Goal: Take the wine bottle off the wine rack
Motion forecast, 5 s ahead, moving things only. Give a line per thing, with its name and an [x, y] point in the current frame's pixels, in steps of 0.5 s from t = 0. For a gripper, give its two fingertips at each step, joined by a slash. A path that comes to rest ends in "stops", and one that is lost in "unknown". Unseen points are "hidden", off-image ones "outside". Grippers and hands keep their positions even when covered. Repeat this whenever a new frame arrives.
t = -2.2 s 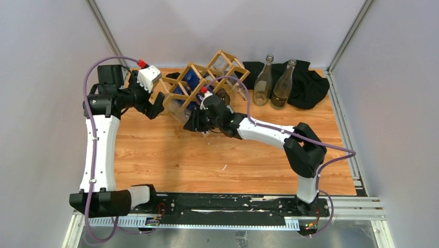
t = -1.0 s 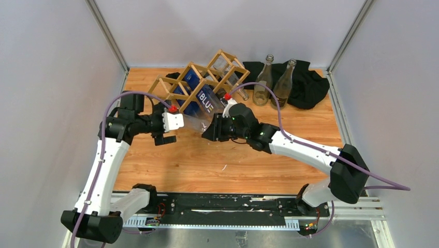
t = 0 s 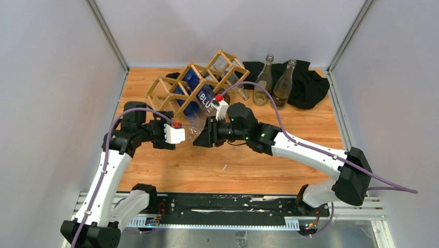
clear glass bottle: [184, 130] [185, 127] [186, 117] [188, 110] [191, 110] [205, 112] [240, 109] [262, 105] [263, 102] stops
robot's left gripper: [171, 117]/[173, 137] [171, 121]/[172, 135] [174, 110]/[180, 124] [186, 117]/[191, 131] [191, 126]/[193, 139] [189, 123]/[193, 144] [173, 104]/[186, 122] [167, 102]/[182, 119] [167, 101]/[182, 118] stops
robot's right gripper: [193, 143]/[198, 142] [190, 144]/[200, 140] [205, 130]/[217, 120] [195, 128]/[207, 114] [180, 125]/[187, 108] [186, 124]/[191, 112] [241, 107]/[252, 101] [259, 102]/[272, 100] [258, 98]/[270, 97] [256, 97]/[269, 96] [258, 87]/[276, 87]

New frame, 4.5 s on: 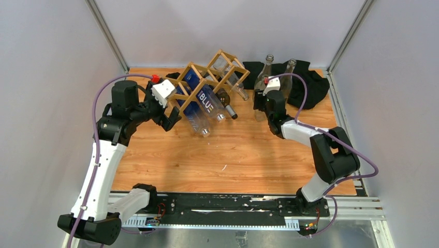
wooden lattice wine rack: [199, 86] [199, 86] [199, 86] [199, 86] [199, 86] [199, 86] [193, 87] [184, 89] [181, 91] stops
blue square bottle: [204, 97] [204, 97] [204, 97] [204, 97] [204, 96] [202, 94] [194, 92] [188, 100] [197, 113] [205, 121] [205, 131]
clear glass bottle: [230, 77] [230, 77] [230, 77] [230, 77] [230, 77] [230, 77] [224, 79] [215, 81] stops
blue square bottle: [191, 111] [191, 111] [191, 111] [191, 111] [191, 111] [191, 111] [187, 113] [180, 117] [177, 119] stops
dark brown wine bottle: [221, 97] [221, 97] [221, 97] [221, 97] [221, 97] [221, 97] [215, 98] [207, 101] stops
robot's left gripper: [167, 99]/[182, 116] [166, 99]/[181, 116] [164, 96]/[180, 113] [164, 98]/[180, 114] [164, 98]/[180, 115] [165, 98]/[180, 116] [164, 100]/[179, 117] [164, 102]/[179, 119] [166, 106]/[179, 125] [171, 107]/[179, 130] [187, 114]/[186, 138]
robot's right gripper: [257, 97]/[269, 96] [256, 90]/[275, 89] [248, 91]/[268, 89] [211, 103]/[227, 99] [204, 108]/[219, 105] [202, 109]/[212, 109] [197, 106]/[207, 106] [185, 113]/[196, 112] [198, 129]/[208, 128] [208, 138]/[218, 137] [214, 149]/[224, 148]

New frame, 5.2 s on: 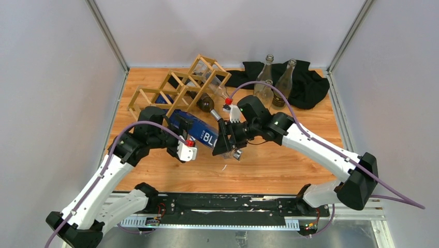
blue square bottle: [204, 135] [202, 143] [204, 145] [206, 130] [206, 118] [208, 120] [214, 127] [257, 117] [276, 113] [290, 109] [286, 104]
robot's left gripper: [194, 122]/[190, 144] [194, 122]/[189, 143] [191, 127]/[190, 143] [193, 130]/[196, 146] [204, 129]/[208, 143] [209, 135]/[211, 148] [205, 124]/[209, 146] [190, 106]/[201, 125] [180, 103]/[194, 121] [177, 105]/[191, 122] [176, 104]/[190, 122]
robot's right gripper: [213, 153]/[223, 151] [210, 162]/[219, 157] [210, 157]/[220, 147] [235, 123]/[247, 110] [225, 120]/[234, 106] [205, 119]/[210, 104] [206, 125]/[211, 114] [247, 110]/[260, 103] [282, 103]/[298, 102] [289, 97]/[304, 100] [283, 92]/[298, 95]

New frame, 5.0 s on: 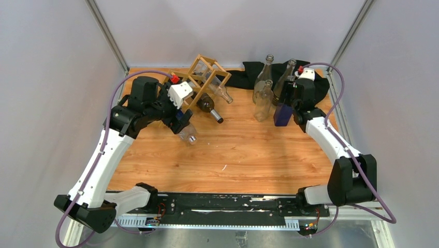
clear glass bottle: [213, 82] [213, 82] [213, 82] [213, 82] [213, 82] [213, 82] [213, 82] [214, 84] [218, 90] [221, 96] [222, 101]
robot's right gripper: [284, 93]/[298, 95] [282, 87]/[300, 90] [290, 73]/[311, 77] [254, 64]/[277, 62] [216, 90]/[233, 84] [213, 99]/[229, 93] [215, 100]/[226, 96] [216, 101]/[225, 98] [222, 107]/[230, 105] [227, 111]/[233, 110] [231, 116]/[237, 115]

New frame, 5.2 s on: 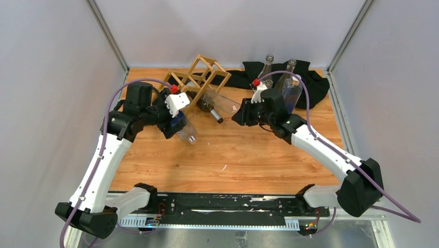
clear glass bottle: [223, 103] [219, 114] [212, 122] [206, 130] [205, 131] [210, 125] [214, 114] [217, 118] [225, 115] [235, 107] [237, 96]
robot's left gripper: [173, 107]/[183, 127] [175, 110]/[184, 131] [187, 115]/[191, 138] [190, 120]/[191, 142] [191, 126]/[191, 140] [195, 125]/[198, 140] [207, 125]/[209, 138] [208, 131]/[209, 144] [203, 118]/[207, 137] [182, 104]/[194, 119] [157, 92]/[175, 104]
robot's right gripper: [233, 118]/[238, 117] [233, 122]/[237, 121] [223, 134]/[227, 133] [218, 138]/[221, 137] [216, 139]/[221, 137] [229, 133]/[239, 123] [219, 127]/[229, 115] [207, 122]/[212, 111] [214, 122]/[221, 113] [231, 110]/[243, 102] [231, 95]/[243, 90]

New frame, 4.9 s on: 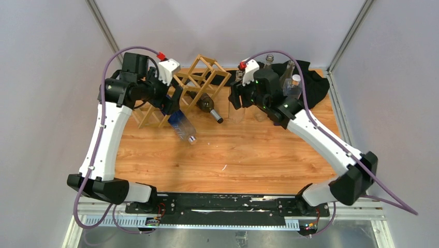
robot's left gripper: [162, 95]/[180, 107] [154, 92]/[173, 104] [153, 91]/[172, 103] [153, 91]/[172, 103] [154, 91]/[172, 104] [153, 91]/[171, 104] [152, 92]/[171, 105] [151, 95]/[170, 108] [150, 96]/[169, 109] [151, 98]/[169, 112] [151, 100]/[168, 114]
robot's right gripper: [231, 97]/[243, 91] [230, 89]/[242, 84] [231, 85]/[244, 82] [233, 89]/[245, 88] [232, 90]/[248, 89] [233, 90]/[252, 90] [202, 117]/[220, 111] [181, 135]/[196, 129] [176, 133]/[190, 131] [174, 129]/[185, 128] [173, 130]/[185, 129]

